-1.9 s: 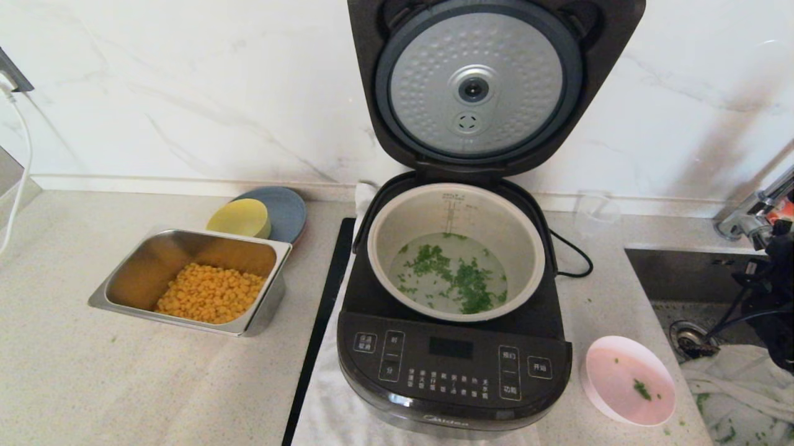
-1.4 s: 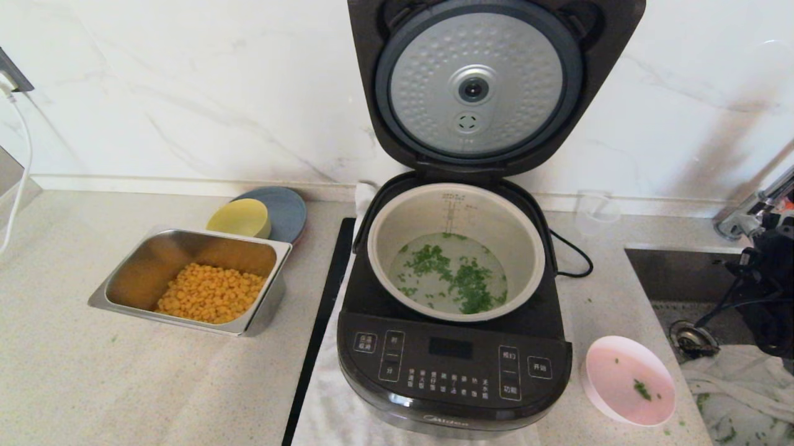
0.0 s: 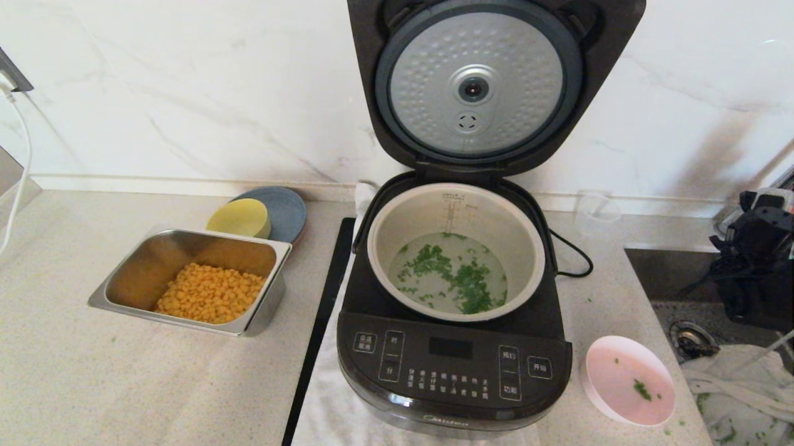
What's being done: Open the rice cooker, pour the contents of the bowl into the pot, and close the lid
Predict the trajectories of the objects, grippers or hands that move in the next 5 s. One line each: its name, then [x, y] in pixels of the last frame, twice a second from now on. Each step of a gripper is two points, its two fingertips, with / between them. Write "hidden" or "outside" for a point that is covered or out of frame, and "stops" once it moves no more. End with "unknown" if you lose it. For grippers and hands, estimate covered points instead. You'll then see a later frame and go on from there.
black rice cooker lid: [486, 72] [486, 72] [486, 72] [486, 72] [486, 72] [486, 72] [486, 72] [486, 72] [487, 74] [478, 132] [466, 200]
black robot gripper: [711, 240]/[712, 235] [712, 241]/[714, 236] [717, 242]/[718, 237] [697, 180]/[698, 174] [677, 118]/[677, 111] [648, 74]/[648, 66] [613, 55]/[613, 48] [579, 57]/[579, 50] [566, 63]/[566, 56] [556, 127]/[556, 119] [545, 199]/[545, 190]

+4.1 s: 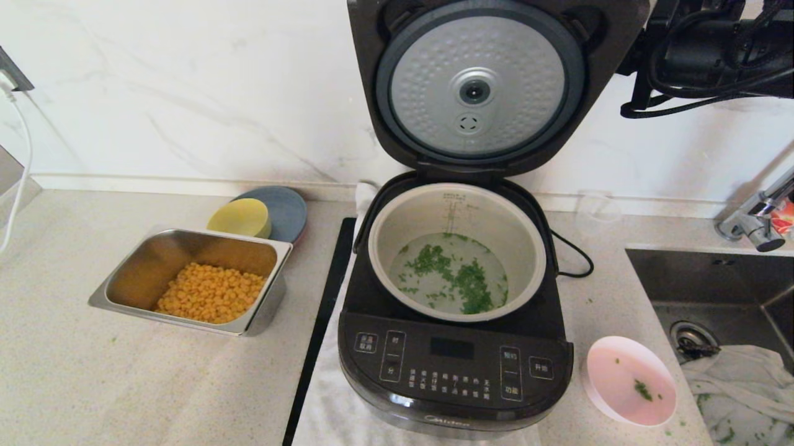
black rice cooker lid: [488, 74] [476, 141] [465, 209] [459, 239] [457, 245] [455, 251] stops
black robot gripper: [564, 64]/[564, 57] [554, 137]/[554, 128] [544, 209]/[544, 199] [538, 250]/[538, 240] [536, 271]/[536, 261] [534, 292]/[534, 282] [569, 338]/[567, 326] [597, 396]/[593, 383] [578, 441]/[573, 429] [566, 438]/[562, 425] [567, 429]/[563, 417]

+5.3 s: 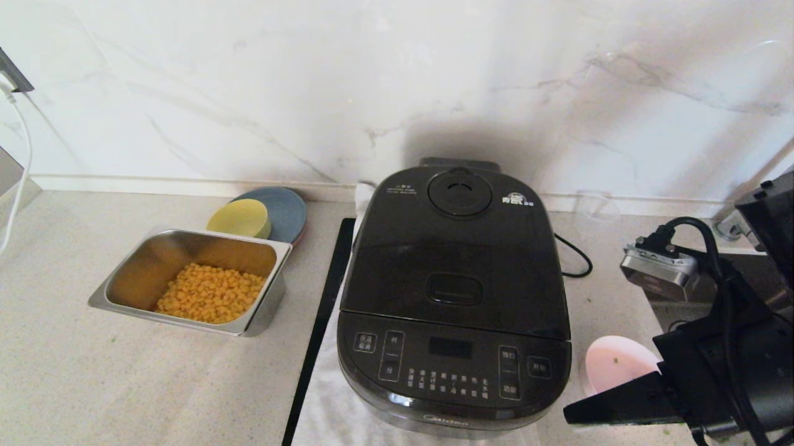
black robot gripper: [568, 424]/[564, 411] [565, 404]/[562, 393] [561, 393]/[556, 382] [556, 383]/[551, 372] [550, 374]/[545, 363] [550, 374]/[545, 363] [551, 376]/[546, 365] [551, 382]/[546, 371] [548, 383]/[543, 372] [547, 383]/[542, 372] [542, 378]/[537, 367]

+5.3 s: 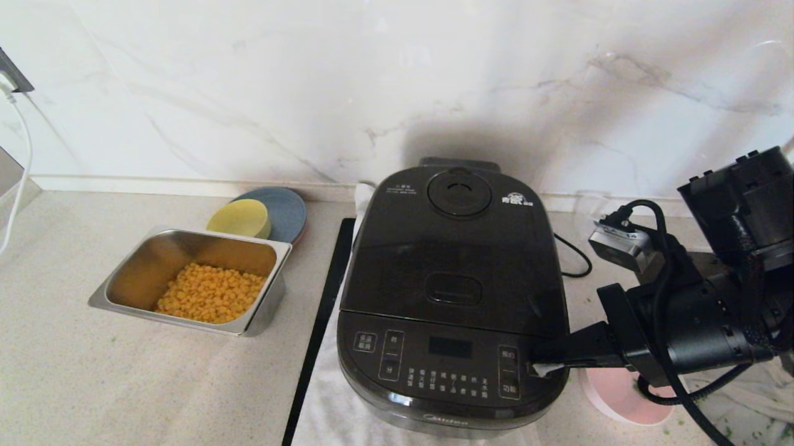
black robot gripper: [535, 369]/[530, 358] [532, 368]/[527, 357] [530, 367]/[525, 356] [529, 367]/[524, 356] [530, 367]/[525, 356] [547, 345]/[543, 333] [619, 300]/[614, 286] outside outside outside outside

